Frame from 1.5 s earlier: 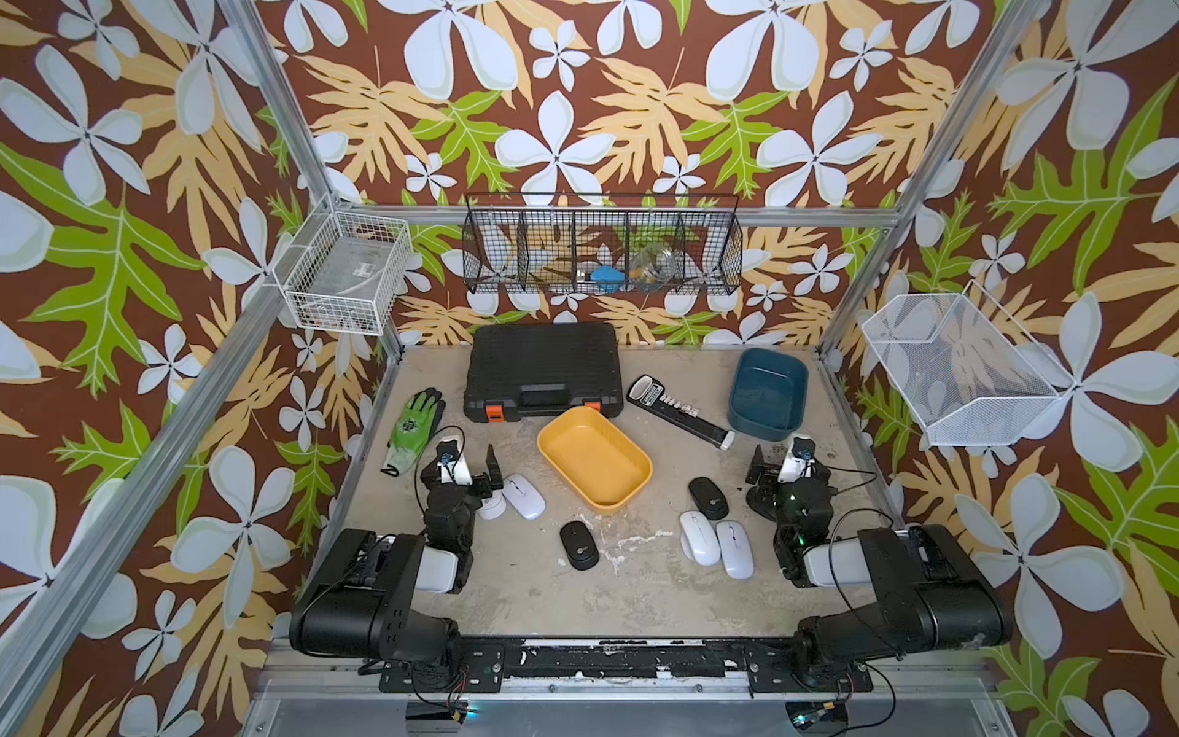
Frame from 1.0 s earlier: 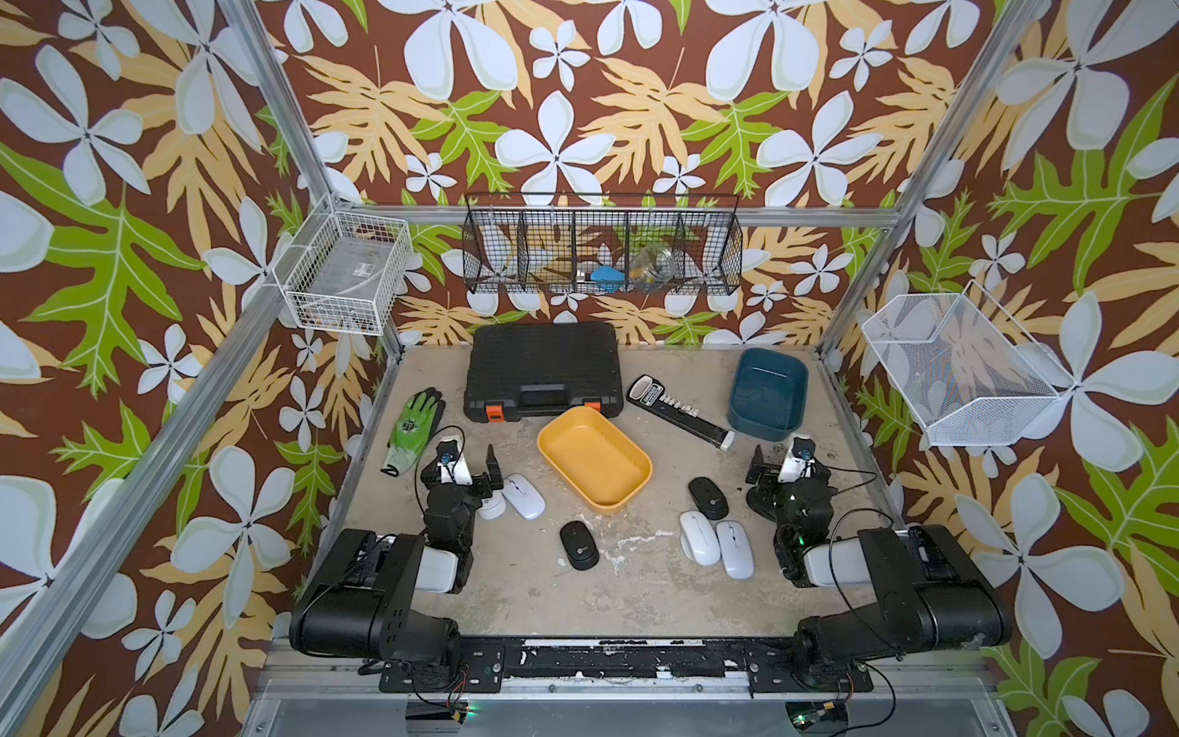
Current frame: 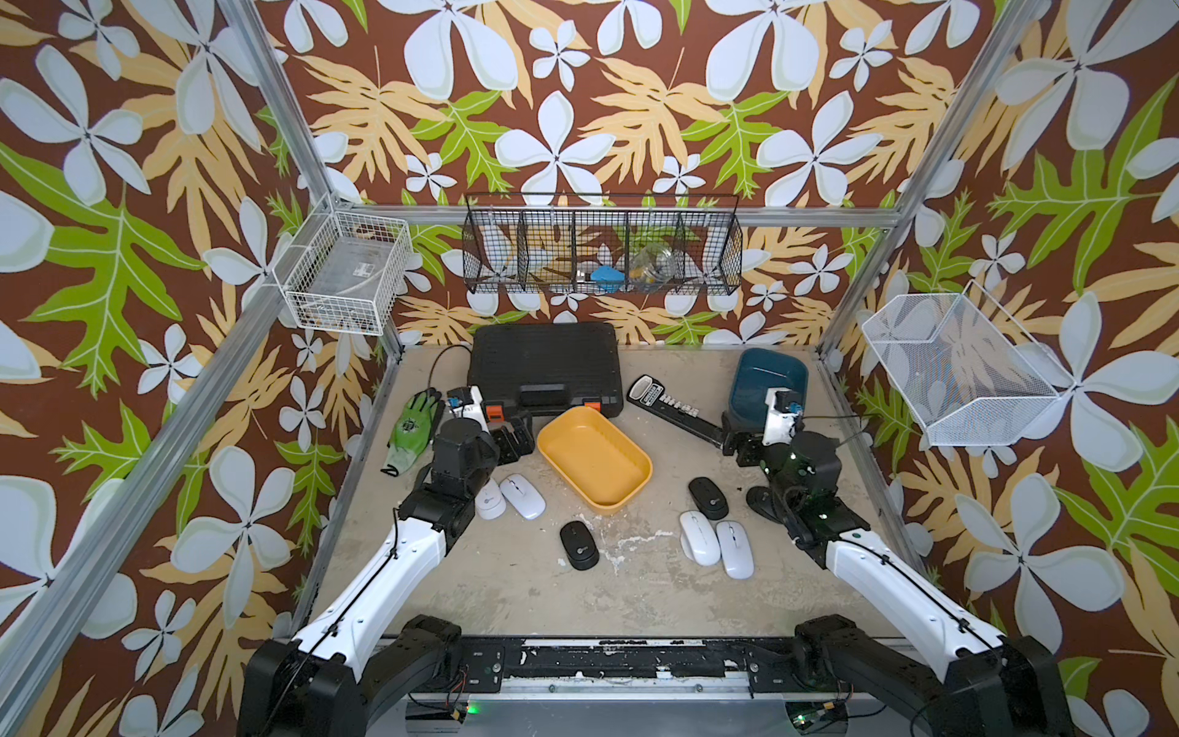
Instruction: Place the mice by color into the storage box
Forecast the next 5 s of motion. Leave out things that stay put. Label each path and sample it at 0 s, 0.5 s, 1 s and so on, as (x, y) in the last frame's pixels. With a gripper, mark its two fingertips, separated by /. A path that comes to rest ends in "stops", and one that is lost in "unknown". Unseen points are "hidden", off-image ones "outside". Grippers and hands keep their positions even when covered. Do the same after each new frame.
robot's left gripper: (487, 429)/(530, 417) (518, 465)/(558, 449) (538, 459)/(576, 447) (551, 453)/(590, 446) (553, 436)/(592, 432) (500, 464)/(544, 453) (506, 510)/(547, 492) (507, 502)/(546, 485) (505, 495)/(538, 485) (498, 495)/(538, 489) (503, 497)/(531, 494)
robot's right gripper: (722, 415)/(764, 412) (639, 452)/(658, 444) (636, 471)/(652, 465) (628, 485)/(641, 478) (617, 496)/(633, 488) (640, 466)/(670, 451) (651, 489)/(682, 474) (654, 501)/(686, 486) stops

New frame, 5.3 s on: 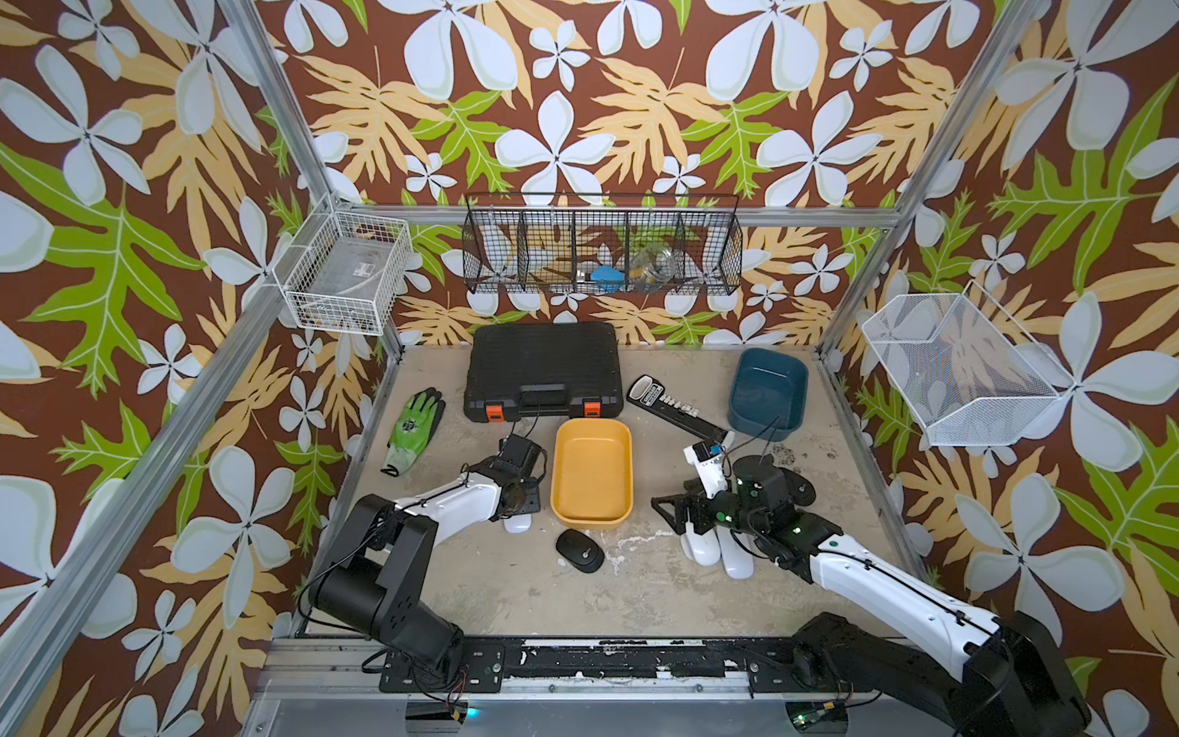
white mouse: (518, 509) (566, 490) (594, 490) (603, 498) stops
white mouse: hidden (477, 496) hidden hidden hidden hidden (477, 496) (480, 495) (496, 486) (530, 464) (557, 483)
robot's left gripper: (505, 505)/(532, 501) (543, 473)/(571, 469) (593, 486)/(620, 485) (591, 499)/(617, 497) (594, 496)/(629, 492) (539, 464)/(584, 456) (456, 491)/(503, 487) (456, 499)/(501, 494) (472, 498)/(502, 494) (522, 463)/(552, 459) (573, 483)/(603, 482)
robot's right gripper: (652, 502)/(682, 486) (660, 496)/(692, 483) (673, 496)/(707, 484) (674, 501)/(709, 489) (674, 502)/(708, 491) (669, 505)/(701, 492) (666, 504)/(697, 491) (665, 504)/(696, 491) (665, 503)/(696, 490) (668, 500)/(700, 488) (674, 500)/(708, 489)

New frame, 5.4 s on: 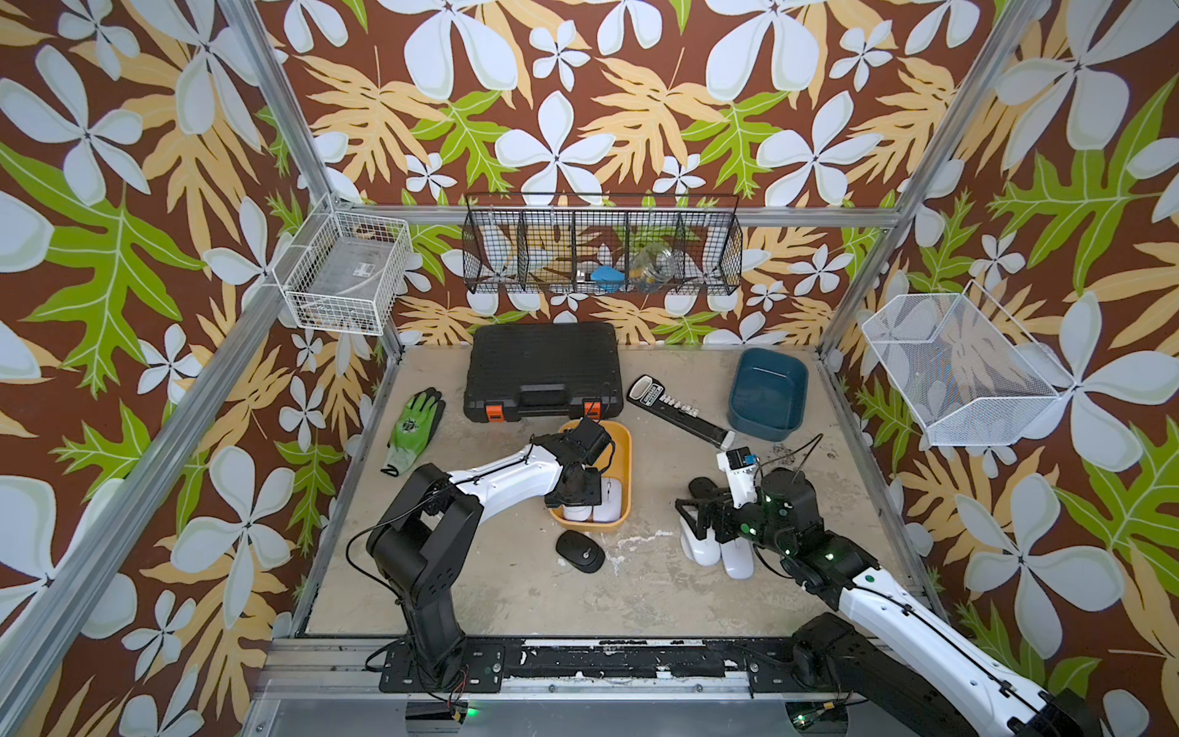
yellow storage box: (589, 474) (586, 485) (586, 488) (586, 488) (588, 489) (596, 491) (605, 493) stops
white mouse: (606, 501) (596, 516) (592, 518) (591, 518) (594, 518) (606, 522) (619, 523) stops
white mouse: (578, 497) (570, 508) (566, 510) (566, 510) (568, 511) (578, 515) (591, 520) stops
white mouse: (698, 538) (698, 538) (698, 538) (698, 538) (698, 538) (698, 538) (696, 537) (693, 532) (679, 511) (640, 482) (604, 472)
robot's left gripper: (564, 498)/(594, 497) (556, 495)/(596, 491) (563, 471)/(609, 465) (509, 467)/(542, 455) (515, 488)/(532, 482) (535, 502)/(551, 497) (550, 508)/(567, 503) (536, 503)/(569, 494) (524, 480)/(563, 470) (505, 455)/(550, 448) (498, 459)/(543, 452)
robot's right gripper: (676, 504)/(711, 493) (679, 505)/(714, 494) (685, 514)/(721, 510) (678, 542)/(715, 537) (680, 541)/(717, 536) (679, 543)/(714, 538) (678, 544)/(710, 540) (680, 543)/(704, 540) (677, 514)/(701, 513) (618, 483)/(640, 483) (590, 470)/(612, 474)

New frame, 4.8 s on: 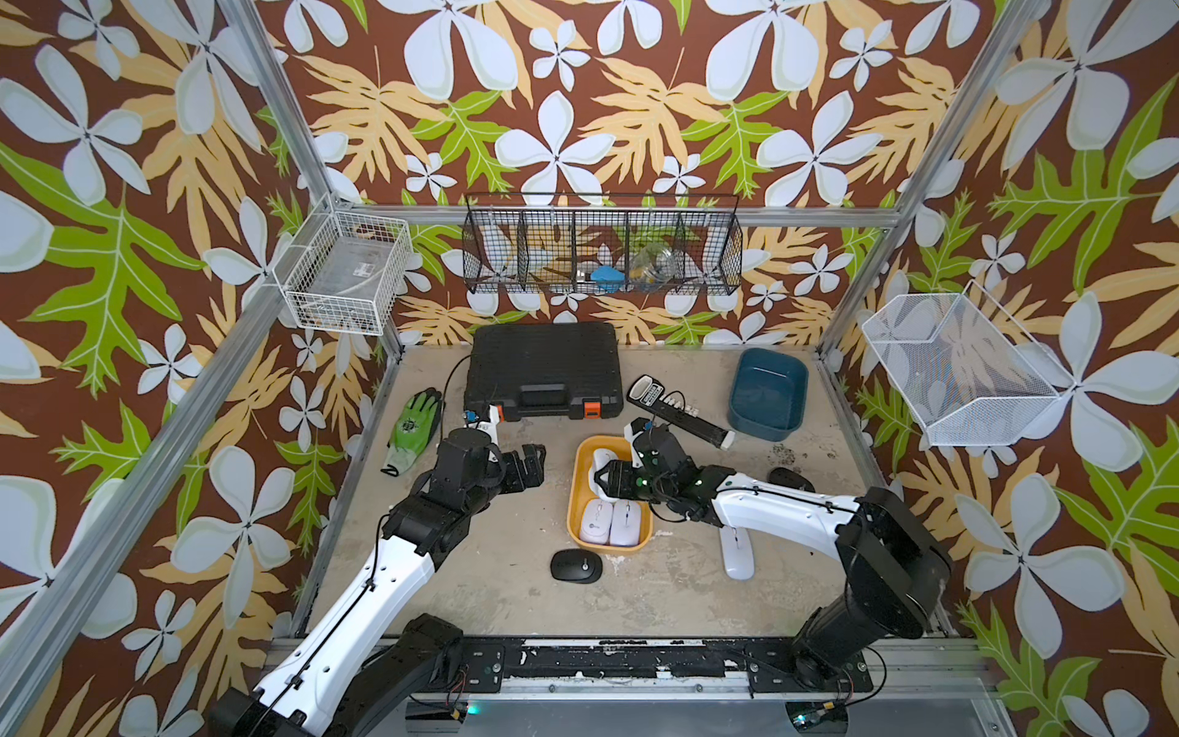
white mouse: (735, 549) (735, 549) (735, 549) (735, 549) (735, 549) (735, 549) (735, 549) (728, 530) (702, 506) (635, 484) (615, 474)
robot's left gripper: (498, 456)/(544, 450) (499, 462)/(544, 456) (501, 470)/(545, 463) (507, 468)/(550, 461) (530, 479)/(572, 478) (573, 501)/(612, 518) (582, 506)/(623, 530) (575, 498)/(618, 521) (566, 495)/(611, 515) (542, 481)/(589, 492) (536, 480)/(583, 490)
robot's right gripper: (596, 476)/(618, 479) (591, 476)/(614, 480) (587, 472)/(614, 478) (589, 450)/(623, 454) (696, 503)/(739, 513) (711, 539)/(755, 550) (717, 546)/(750, 553) (715, 529)/(741, 533) (686, 502)/(713, 505) (618, 482)/(644, 481) (603, 472)/(629, 472)

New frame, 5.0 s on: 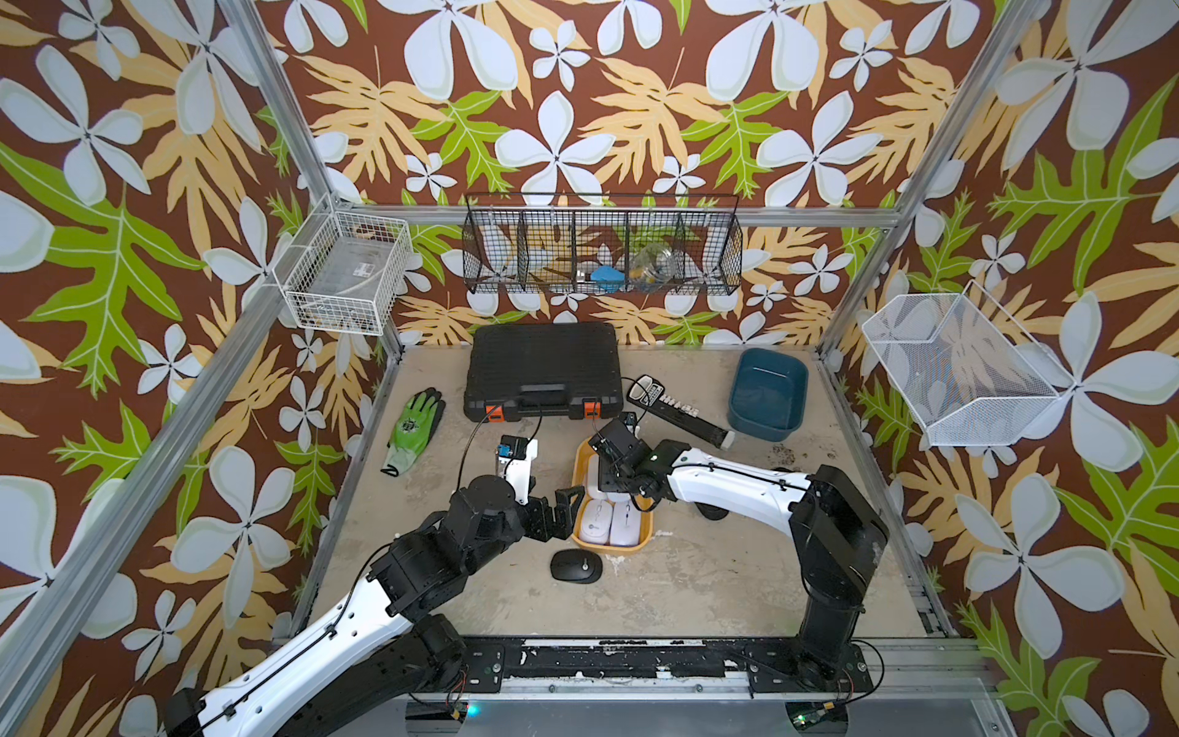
robot's right gripper: (603, 472)/(629, 472) (615, 469)/(641, 472) (613, 468)/(645, 472) (610, 455)/(646, 461) (614, 458)/(622, 459) (617, 470)/(621, 471) (620, 462)/(622, 462) (638, 438)/(641, 438) (641, 486)/(642, 486) (632, 491)/(634, 491) (665, 473)/(667, 473)

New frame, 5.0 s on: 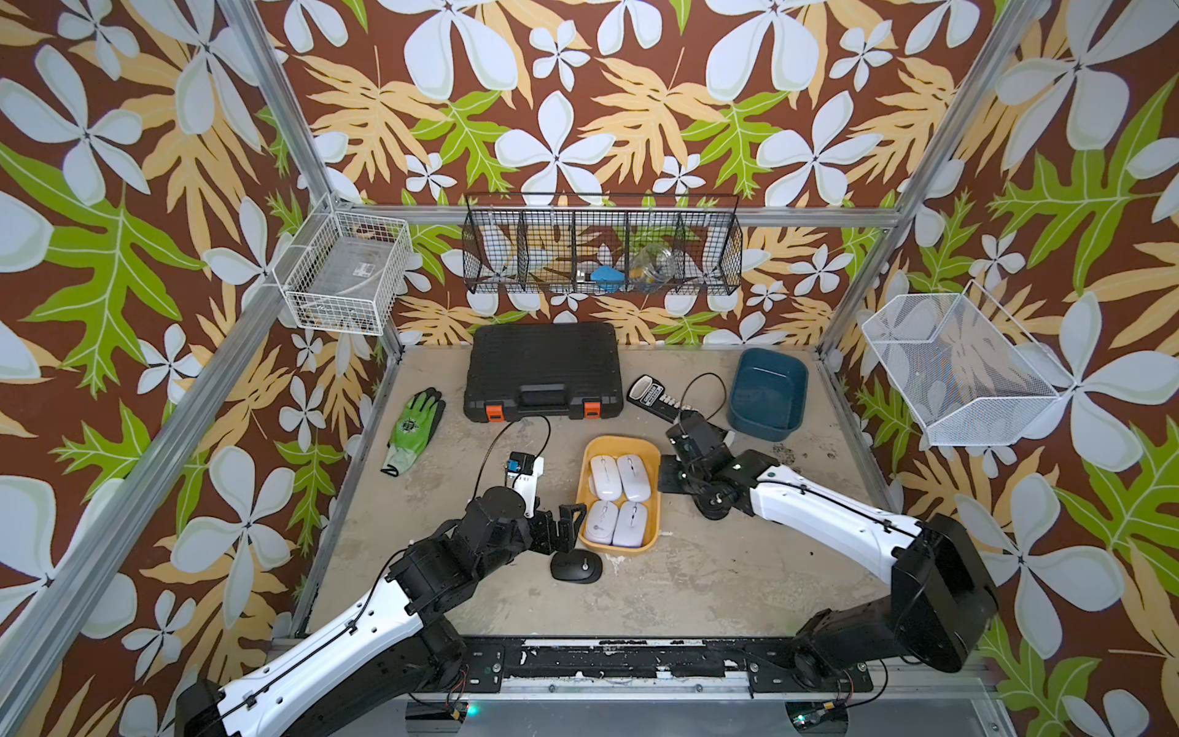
yellow storage box: (617, 494) (617, 494) (566, 496) (538, 499) stops
white mouse: (632, 523) (630, 523) (583, 525) (557, 526) stops
white mouse: (602, 521) (601, 521) (553, 527) (528, 530) stops
white mouse: (606, 477) (606, 477) (551, 482) (521, 486) hidden hidden hidden hidden hidden hidden hidden
white mouse: (634, 477) (634, 477) (580, 479) (549, 480) stops
teal storage box: (768, 392) (768, 392) (768, 392) (768, 392) (768, 392) (768, 392) (770, 391) (770, 391) (767, 394) (763, 406) (759, 420)
black socket set rail: (680, 411) (680, 411) (680, 411) (680, 411) (680, 411) (680, 411) (683, 407) (695, 395) stops
robot's left gripper: (540, 500)/(585, 509) (532, 485)/(578, 490) (509, 481)/(555, 482) (505, 482)/(552, 482) (546, 493)/(588, 499) (573, 497)/(612, 505) stops
robot's right gripper: (665, 473)/(667, 473) (665, 492)/(666, 492) (605, 491)/(607, 491) (577, 489)/(578, 489) (687, 430)/(708, 438) (699, 439)/(716, 442) (669, 427)/(679, 429) (668, 391)/(678, 393) (690, 386)/(702, 390) (745, 390)/(752, 393) (754, 427)/(758, 428)

